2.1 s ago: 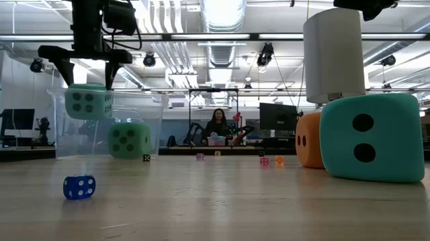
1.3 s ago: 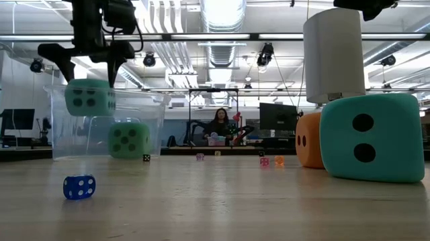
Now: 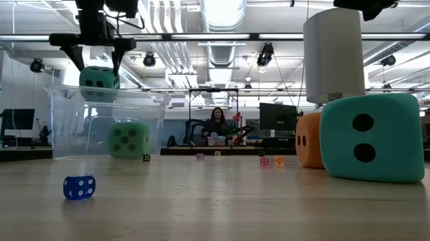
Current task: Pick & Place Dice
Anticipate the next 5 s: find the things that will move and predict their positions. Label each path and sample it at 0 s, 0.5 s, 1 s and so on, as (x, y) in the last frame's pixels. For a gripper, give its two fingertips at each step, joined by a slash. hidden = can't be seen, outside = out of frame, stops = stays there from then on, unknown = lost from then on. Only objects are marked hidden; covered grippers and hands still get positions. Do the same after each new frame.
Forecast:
teal foam die: (99, 84) (101, 85) (102, 85) (103, 86) (100, 101) (97, 117) (103, 111) (108, 105) (119, 100) (115, 107) (101, 121)
robot's left gripper: (84, 75)/(115, 77) (81, 89)/(113, 91) (83, 90)/(115, 89) (87, 80)/(118, 80) (79, 104)/(112, 104) (77, 112)/(112, 109) (89, 100)/(122, 97) (92, 100)/(123, 96) (108, 98)/(137, 91) (103, 100)/(134, 93) (83, 101)/(117, 99)

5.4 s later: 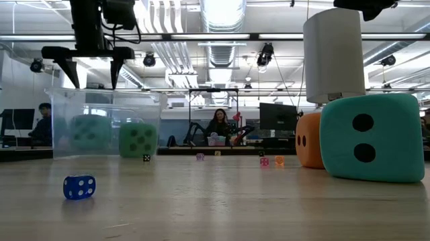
teal foam die: (90, 133) (86, 141) stops
orange foam die: (325, 141) (325, 141) (325, 141) (325, 141) (325, 141) (325, 141) (325, 141) (325, 141) (325, 141) (312, 140) (269, 141)
small pink die: (264, 161) (264, 161) (264, 161) (264, 161) (264, 161) (264, 161) (264, 161) (264, 161) (264, 161) (264, 161) (252, 162)
robot's left gripper: (79, 90)/(114, 89) (80, 91)/(115, 89) (85, 90)/(118, 87) (95, 67)/(124, 58) (120, 16)/outside outside outside outside stops
robot's right gripper: (334, 5)/(334, 5) (334, 5)/(334, 5) (334, 5)/(334, 5) (334, 5)/(334, 5) (334, 5)/(334, 5) outside (341, 3)/(341, 3) (345, 49)/(345, 49) (355, 97)/(355, 97) (345, 122)/(345, 122) (297, 132)/(297, 132)

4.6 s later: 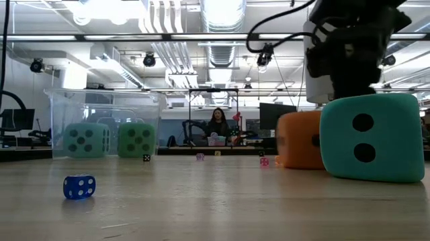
orange foam die: (309, 140) (260, 141) (219, 141) (189, 141) stops
robot's left gripper: outside outside outside outside outside outside (165, 42)/(173, 21) (177, 91)/(195, 79) (180, 97)/(201, 87) stops
robot's right gripper: (332, 121)/(332, 121) (290, 135)/(290, 135) (235, 138)/(235, 138) (213, 129)/(213, 129) (252, 32)/(252, 32) outside outside outside outside outside outside

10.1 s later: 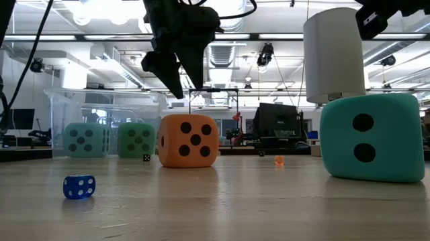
robot's left gripper: (181, 97)/(199, 87) (181, 97)/(199, 87) (181, 97)/(198, 87) (177, 98)/(194, 88) (176, 107)/(193, 101) (182, 114)/(197, 114) (183, 107)/(197, 106) (179, 114)/(191, 115) (184, 113)/(196, 115) (182, 115)/(194, 118) (180, 120)/(192, 123)

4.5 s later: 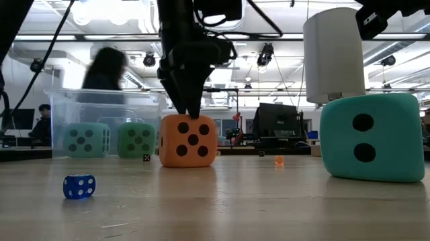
robot's left gripper: (182, 115)/(194, 118) (180, 120)/(192, 123) (185, 116)/(196, 114) (185, 120)/(195, 121) (185, 122)/(194, 120) (186, 116)/(193, 112) (185, 122)/(192, 122) (185, 126)/(192, 127) (185, 128)/(193, 130) stops

